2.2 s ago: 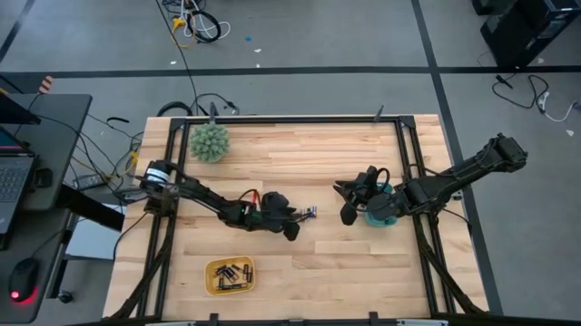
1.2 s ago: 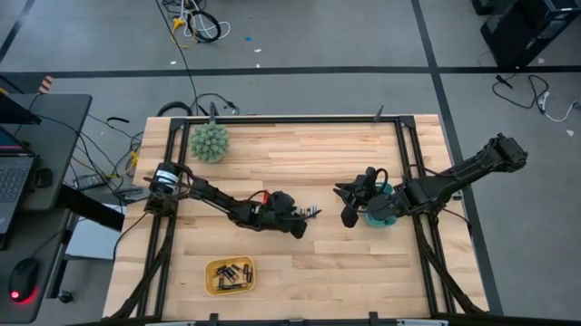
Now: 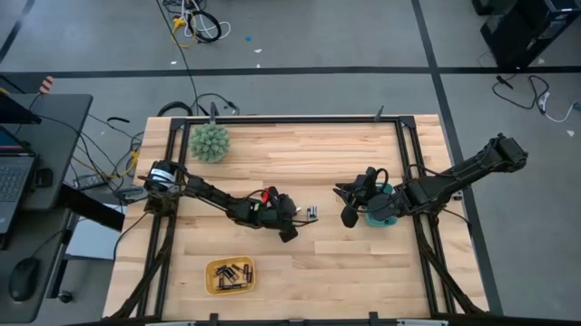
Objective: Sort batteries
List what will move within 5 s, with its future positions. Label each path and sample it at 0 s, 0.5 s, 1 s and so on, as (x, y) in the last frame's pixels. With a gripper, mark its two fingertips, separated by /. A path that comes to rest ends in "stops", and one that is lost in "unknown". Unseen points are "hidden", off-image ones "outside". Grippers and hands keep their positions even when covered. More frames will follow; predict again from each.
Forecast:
silver battery: (298, 211) (296, 213) (300, 215) (314, 214) (320, 213) (321, 214) (322, 213) (323, 209) (325, 206) (337, 200) (365, 205)
robot's left gripper: (290, 214)/(290, 215) (291, 215)/(292, 216) (296, 215)/(296, 216) (312, 212)/(312, 213) (316, 213)/(316, 214) (319, 212)/(319, 214) (319, 212)/(319, 213) (319, 211)/(319, 213) (318, 206)/(319, 215) (309, 204)/(311, 213) (310, 204)/(312, 213)
robot's right gripper: (333, 189)/(335, 186) (333, 192)/(335, 188) (333, 202)/(335, 199) (326, 216)/(327, 212) (322, 217)/(323, 211) (322, 218)/(323, 210) (321, 218)/(323, 211) (321, 216)/(322, 213) (321, 214)/(322, 211) (338, 199)/(340, 196) (366, 209)/(367, 207)

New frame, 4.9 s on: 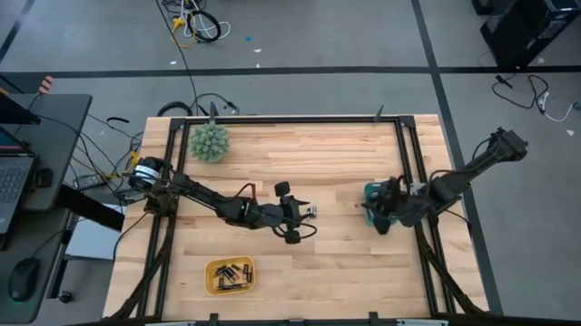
silver battery: (360, 206) (381, 205) hidden hidden hidden hidden hidden hidden hidden hidden hidden
robot's left gripper: (309, 204)/(312, 213) (311, 203)/(313, 212) (311, 203)/(313, 212) (307, 208)/(309, 217) (305, 216)/(307, 224) (305, 215)/(308, 223) (304, 215)/(308, 222) (305, 217)/(309, 224) (306, 215)/(310, 221) stops
robot's right gripper: (361, 203)/(362, 201) (385, 207)/(386, 205) (380, 197)/(382, 196) (374, 200)/(377, 198) (370, 198)/(374, 196) stops

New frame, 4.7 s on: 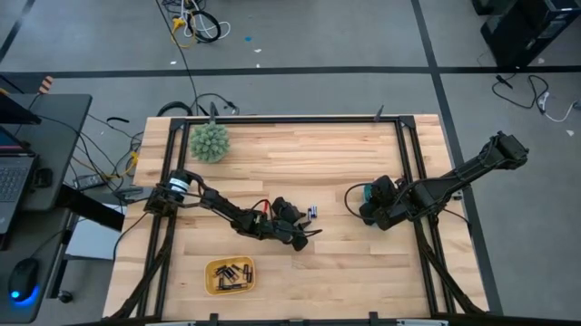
gray and black battery: (309, 214) (309, 214) (309, 213) (309, 213) (309, 213) (309, 213) (309, 212) (308, 209) (308, 208) (308, 204) (308, 200)
robot's left gripper: (303, 214)/(308, 220) (302, 211)/(307, 218) (301, 213)/(305, 219) (303, 216)/(306, 222) (303, 217)/(308, 224) (303, 213)/(309, 221) (303, 207)/(309, 215) (300, 206)/(306, 214) (302, 203)/(307, 212) (304, 200)/(308, 209) (302, 199)/(304, 203)

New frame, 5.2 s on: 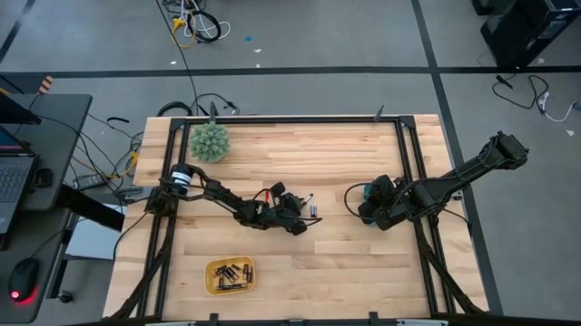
gray and black battery: (309, 198) (307, 195) (306, 194) (306, 194) (307, 194) (310, 193) (313, 192) (323, 206) (327, 225) stops
robot's left gripper: (302, 197)/(303, 200) (302, 198)/(302, 198) (299, 198)/(300, 199) (306, 188)/(312, 195) (302, 189)/(308, 197) (304, 193)/(305, 195) (305, 195)/(306, 195) (320, 200)/(320, 200) (325, 226)/(325, 226) stops
robot's right gripper: (364, 197)/(368, 194) (363, 197)/(367, 194) (363, 197)/(367, 194) (361, 198)/(365, 195) (361, 199)/(364, 195) (361, 199)/(364, 195) (355, 193)/(359, 190) (341, 214)/(343, 208) (330, 229)/(331, 222) (328, 232)/(329, 225) (328, 231)/(329, 227)

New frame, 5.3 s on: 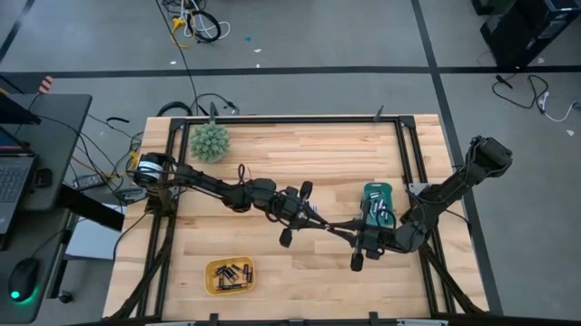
gray and black battery: (328, 226) (343, 218) (358, 209) hidden hidden hidden hidden hidden hidden hidden hidden
robot's left gripper: (326, 222)/(325, 225) (326, 219)/(324, 225) (325, 212)/(324, 218) (326, 212)/(325, 219) (323, 207)/(323, 214) (305, 207)/(307, 213) (307, 206)/(309, 210) (309, 205)/(312, 210) (308, 206)/(311, 211) (315, 208)/(317, 213) (317, 213)/(319, 218)
robot's right gripper: (328, 229)/(328, 227) (339, 222)/(339, 220) (360, 212)/(360, 211) (383, 199)/(384, 198) (377, 203)/(381, 200) (366, 200)/(369, 196) (360, 205)/(363, 201) (357, 207)/(361, 203) (357, 207)/(361, 203) (351, 213)/(354, 208) (339, 219)/(340, 214)

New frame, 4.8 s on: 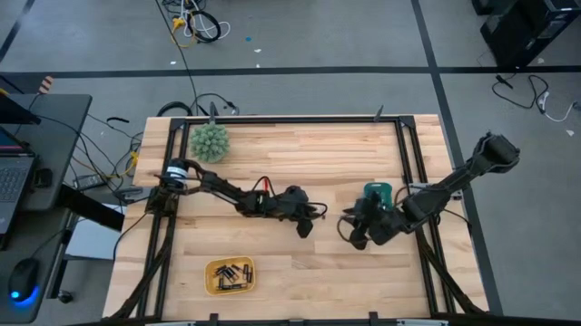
robot's left gripper: (317, 210)/(319, 214) (317, 209)/(318, 214) (291, 184)/(294, 189) (273, 178)/(277, 183) stops
robot's right gripper: (342, 218)/(344, 213) (333, 220)/(334, 214) (326, 219)/(328, 209) (324, 221)/(327, 204) (324, 222)/(327, 205) (324, 222)/(327, 207) (325, 221)/(326, 209) (325, 220)/(327, 210) (332, 219)/(333, 209) (356, 216)/(356, 205) (385, 216)/(385, 205)

